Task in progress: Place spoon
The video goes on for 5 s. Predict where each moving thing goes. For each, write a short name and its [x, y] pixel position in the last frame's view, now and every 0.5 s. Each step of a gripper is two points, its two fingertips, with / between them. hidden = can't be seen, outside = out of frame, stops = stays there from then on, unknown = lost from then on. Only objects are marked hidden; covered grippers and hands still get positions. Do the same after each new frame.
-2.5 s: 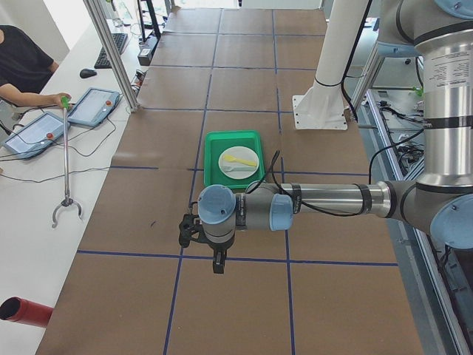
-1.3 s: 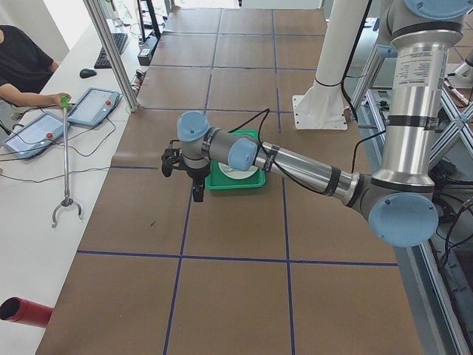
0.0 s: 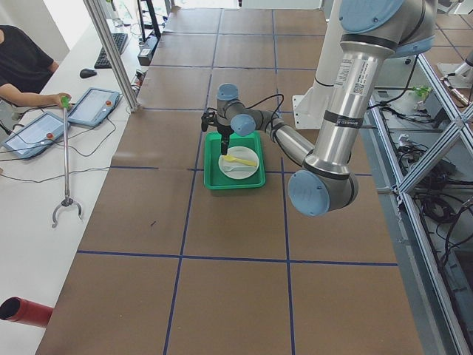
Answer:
yellow plastic spoon: [239, 160] [239, 160] [239, 160] [239, 160] [239, 160] [239, 160] [239, 158] [240, 155] [235, 146] [230, 136] [229, 137]
black robot gripper: [224, 155]/[224, 153] [227, 158]/[227, 156] [231, 161]/[231, 159] [234, 164]/[234, 161] [236, 163]/[236, 160] [237, 163]/[237, 160] [237, 160]/[237, 157] [237, 156]/[237, 154] [233, 147]/[233, 145] [228, 138]/[228, 136] [228, 139]/[228, 137]

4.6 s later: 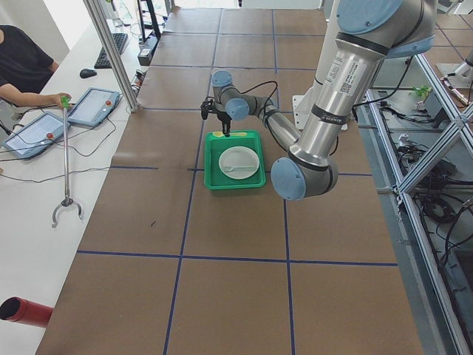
yellow plastic spoon: [228, 134] [229, 138] [231, 145] stops
black robot gripper: [227, 136]/[227, 134] [228, 141]/[228, 138] [229, 144]/[229, 141] [228, 140]/[228, 137] [208, 138]/[209, 135] [199, 171]/[200, 168] [195, 223]/[196, 219] [192, 272]/[192, 268] [198, 275]/[198, 271] [203, 278]/[204, 274] [208, 280]/[209, 277]

